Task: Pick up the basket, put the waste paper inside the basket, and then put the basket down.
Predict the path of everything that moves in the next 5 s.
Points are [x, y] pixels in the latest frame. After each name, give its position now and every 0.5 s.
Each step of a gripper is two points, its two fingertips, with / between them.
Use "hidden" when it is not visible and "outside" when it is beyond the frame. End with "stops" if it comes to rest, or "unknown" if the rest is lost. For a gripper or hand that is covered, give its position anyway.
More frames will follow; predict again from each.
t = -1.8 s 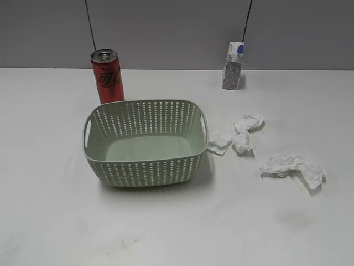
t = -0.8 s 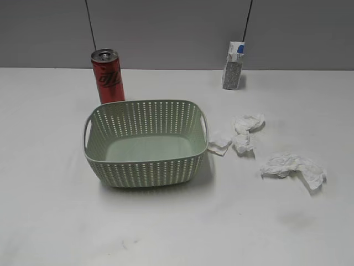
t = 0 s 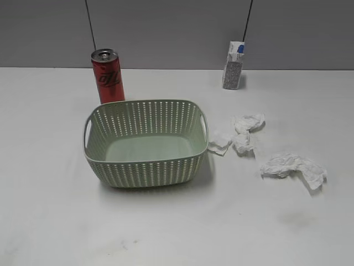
green plastic basket: [145, 142] [145, 142] [145, 142] [145, 142] [145, 142] [145, 142] [139, 146] [116, 129] [100, 117] [97, 116] [98, 116]
large crumpled white tissue: [295, 170] [295, 170] [295, 170] [295, 170] [295, 170] [295, 170] [295, 170] [295, 170] [295, 170] [295, 170] [285, 167]
robot's left gripper: outside outside outside outside/[9, 77] [59, 114]/[89, 117] [74, 145]/[103, 146] [92, 147]/[92, 147] [70, 121]/[70, 121] [46, 106]/[46, 106] stops
robot's right gripper: outside outside outside outside outside outside outside outside [349, 140]/outside [275, 162]/[300, 155] [280, 165]/[288, 163]

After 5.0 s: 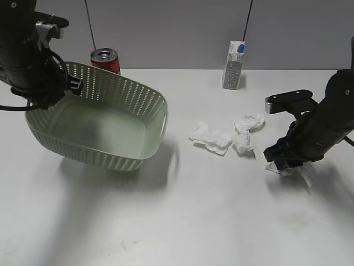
green plastic basket: [97, 116] [100, 115] [103, 115] stops
large crumpled white tissue: [289, 168] [239, 156] [190, 144] [141, 132] stops
twisted white tissue: [247, 133] [247, 133] [247, 133] [247, 133] [247, 133] [247, 133] [247, 116] [240, 71] [144, 105] [136, 136] [136, 136]
robot's left gripper: [45, 106]/[45, 106] [50, 107]/[50, 107] [54, 108]/[54, 108] [55, 108]/[55, 108] [55, 108]/[55, 108] [53, 110]/[53, 110] stops
robot's right gripper: [279, 166]/[289, 162] [262, 122]/[263, 120] [149, 58]/[151, 57] [145, 67]/[173, 52] [225, 92]/[251, 87] [232, 120]/[256, 113] [242, 130]/[257, 126] [238, 65]/[240, 65] [135, 84]/[145, 81] [181, 62]/[208, 54] [207, 123]/[230, 115]

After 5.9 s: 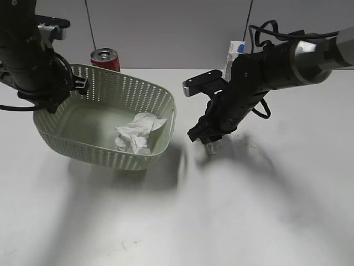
green plastic basket: [105, 117] [107, 115] [112, 114] [115, 113] [131, 113] [157, 115] [175, 125] stops
large crumpled white tissue: [138, 133] [140, 131] [146, 128] [149, 127] [164, 124] [189, 123] [201, 130] stops
twisted white tissue: [136, 136] [137, 135] [142, 133] [146, 132] [162, 129] [187, 128] [201, 134] stops
flat crumpled white tissue: [211, 141] [205, 78] [165, 80] [141, 116] [154, 115] [177, 115] [189, 125] [186, 127] stops
robot's left gripper: [53, 110]/[53, 110] [54, 108]/[54, 108] [61, 109]/[61, 109] [63, 110]/[64, 110] [69, 110]/[69, 110] [107, 123]/[108, 123] [125, 128]/[129, 128] [106, 127]/[137, 127] [45, 47]/[80, 51] outside outside
robot's right gripper: [204, 142]/[213, 137] [219, 72]/[219, 72] [137, 72]/[140, 72] [126, 69]/[154, 57] [201, 67]/[228, 61] [320, 45]/[353, 41] outside outside outside stops

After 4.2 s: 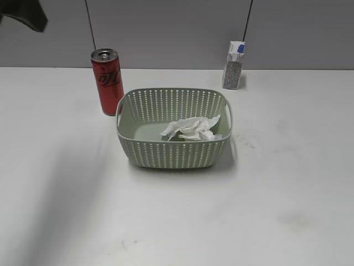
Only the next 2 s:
robot's left gripper: [4, 20]/[40, 26] outside outside outside unknown

